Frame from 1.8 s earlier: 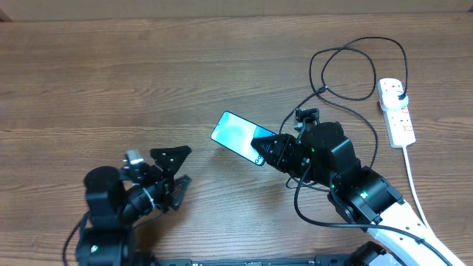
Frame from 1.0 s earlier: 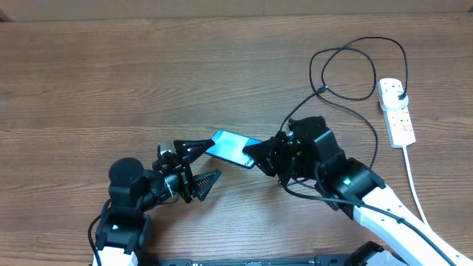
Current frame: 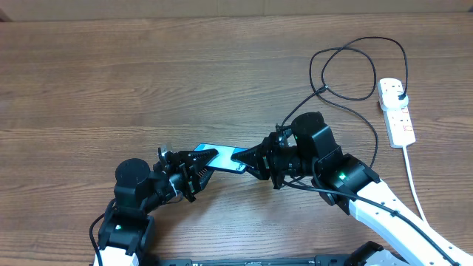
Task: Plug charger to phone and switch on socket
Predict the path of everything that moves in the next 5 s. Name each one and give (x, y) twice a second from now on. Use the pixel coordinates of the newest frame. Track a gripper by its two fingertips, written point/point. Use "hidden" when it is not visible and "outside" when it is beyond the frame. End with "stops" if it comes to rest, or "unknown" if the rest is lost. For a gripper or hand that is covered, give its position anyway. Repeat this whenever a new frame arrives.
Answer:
Galaxy smartphone: (221, 158) (220, 160) (220, 164) (222, 169) (229, 184) (236, 193) (235, 189) (235, 188) (236, 189) (237, 189) (237, 176)
robot's left gripper: (217, 158)/(215, 150) (216, 158)/(214, 150) (215, 153)/(215, 152) (214, 161)/(214, 160) (224, 180)/(224, 179) (232, 184)/(232, 184) (230, 180)/(230, 179) (230, 180)/(230, 179) (231, 181)/(231, 181) (232, 183)/(232, 182) (235, 166)/(235, 165)
robot's right gripper: (235, 162)/(235, 162) (234, 163)/(234, 163) (233, 162)/(234, 164) (231, 154)/(250, 177) (270, 154)/(297, 177) (294, 124)/(322, 144) (300, 90)/(322, 105) (300, 92)/(318, 106) (305, 92)/(316, 101) (309, 98)/(309, 98) (295, 105)/(295, 105)

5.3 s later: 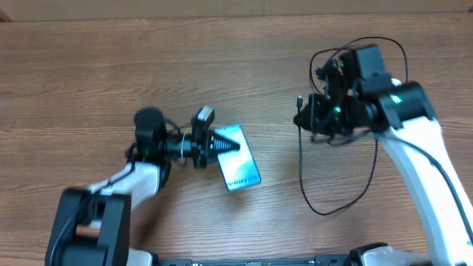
Galaxy smartphone: (237, 157) (239, 139) (239, 123) (236, 119) stops
black charger cable: (348, 117) (340, 127) (333, 134) stops
robot's left gripper: (239, 149)/(239, 149) (246, 115)/(246, 115) (242, 112)/(242, 112) (239, 109)/(239, 108) (239, 105)/(239, 105) (239, 104)/(239, 104) (239, 107)/(239, 106) stops
robot's right gripper: (298, 121)/(298, 121) (273, 169)/(273, 169) (261, 187)/(261, 187) (258, 183)/(258, 183) stops

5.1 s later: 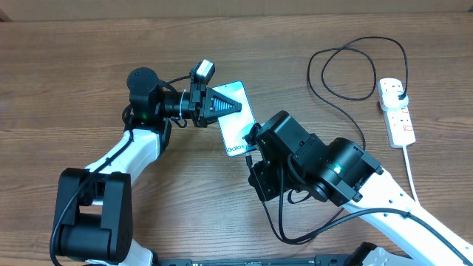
Galaxy smartphone: (236, 118) (236, 118) (236, 118) (236, 119) (242, 125) (243, 126) (243, 124) (244, 122) stops
robot's left gripper: (241, 108)/(241, 108) (241, 108)/(241, 108) (241, 108)/(241, 108) (243, 109)/(243, 109) (248, 116)/(248, 116) (248, 116)/(248, 116) (249, 112)/(249, 112) (249, 110)/(249, 110) (249, 110)/(249, 110) (248, 111)/(248, 111) (245, 108)/(245, 108)
robot's right gripper: (256, 181)/(256, 181) (254, 181)/(254, 181) (253, 178)/(253, 178) (250, 173)/(252, 171) (252, 174)/(268, 165) (259, 185)/(277, 174) (242, 191)/(256, 183) (250, 184)/(266, 178) (253, 176)/(262, 172) (254, 173)/(255, 173) (250, 168)/(251, 168)

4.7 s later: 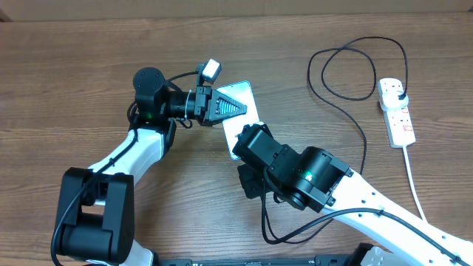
Galaxy smartphone: (240, 120) (241, 120) (247, 123) (248, 121) (248, 115) (244, 112) (239, 114) (241, 114) (247, 112) (253, 116) (258, 125)
robot's left gripper: (246, 110)/(246, 110) (247, 109)/(247, 109) (253, 114)/(253, 114) (254, 112)/(254, 113) (255, 106)/(255, 106) (244, 99)/(244, 99) (243, 105)/(243, 105) (248, 107)/(248, 107) (253, 107)/(253, 107) (263, 104)/(263, 104) (259, 115)/(259, 115)
robot's right gripper: (252, 172)/(252, 171) (248, 167)/(252, 165) (246, 175)/(271, 163) (271, 181)/(314, 162) (256, 179)/(281, 170) (260, 178)/(267, 176) (255, 170)/(255, 170) (256, 171)/(256, 171) (252, 175)/(260, 171) (251, 176)/(282, 162) (295, 171)/(343, 155)

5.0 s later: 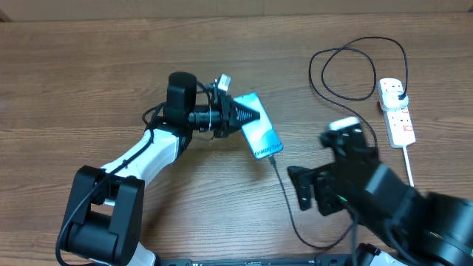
Galaxy smartphone: (258, 126) (237, 144) (225, 144) (223, 139) (227, 134) (229, 135) (230, 141) (225, 144) (222, 142) (223, 140) (225, 137)
black charger cable: (339, 134) (334, 136) (329, 135) (327, 134) (326, 132) (325, 133) (326, 134) (325, 134) stops
robot's left gripper: (258, 118)/(258, 118) (223, 133)/(223, 133) (220, 138)/(220, 138) (225, 121)/(225, 121) (233, 127)/(234, 127) (236, 125)/(236, 125) (234, 134)/(234, 134) (227, 136)/(227, 136) (224, 134)/(224, 134) (218, 132)/(220, 132) (228, 128)/(230, 128)
robot's right gripper: (298, 170)/(346, 155) (307, 162)/(356, 151) (292, 157)/(341, 147) (272, 146)/(320, 138) (276, 147)/(324, 143) (279, 148)/(328, 146) (281, 150)/(330, 148) (281, 151)/(330, 148) (281, 150)/(329, 148) stops

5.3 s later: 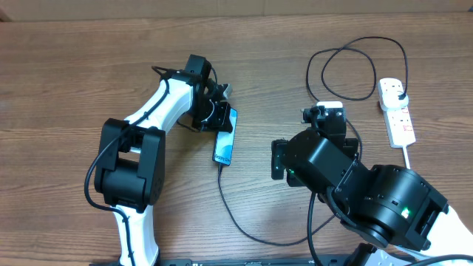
Galaxy smartphone: (225, 136) (225, 140) (225, 144) stops
robot's left gripper: (230, 129)/(231, 129) (231, 140)/(234, 139) (228, 140)/(240, 138) (220, 136)/(246, 134) (218, 136)/(245, 134) (215, 135)/(243, 133) (209, 134)/(239, 131) stops
robot's right gripper: (280, 146)/(329, 144) (280, 146)/(329, 144) (280, 146)/(329, 144) (280, 146)/(329, 144) (280, 146)/(329, 144) (280, 146)/(329, 144) (280, 146)/(329, 144) (283, 144)/(306, 143) (313, 149)/(313, 149) (404, 124)/(404, 124) (431, 118)/(431, 119)

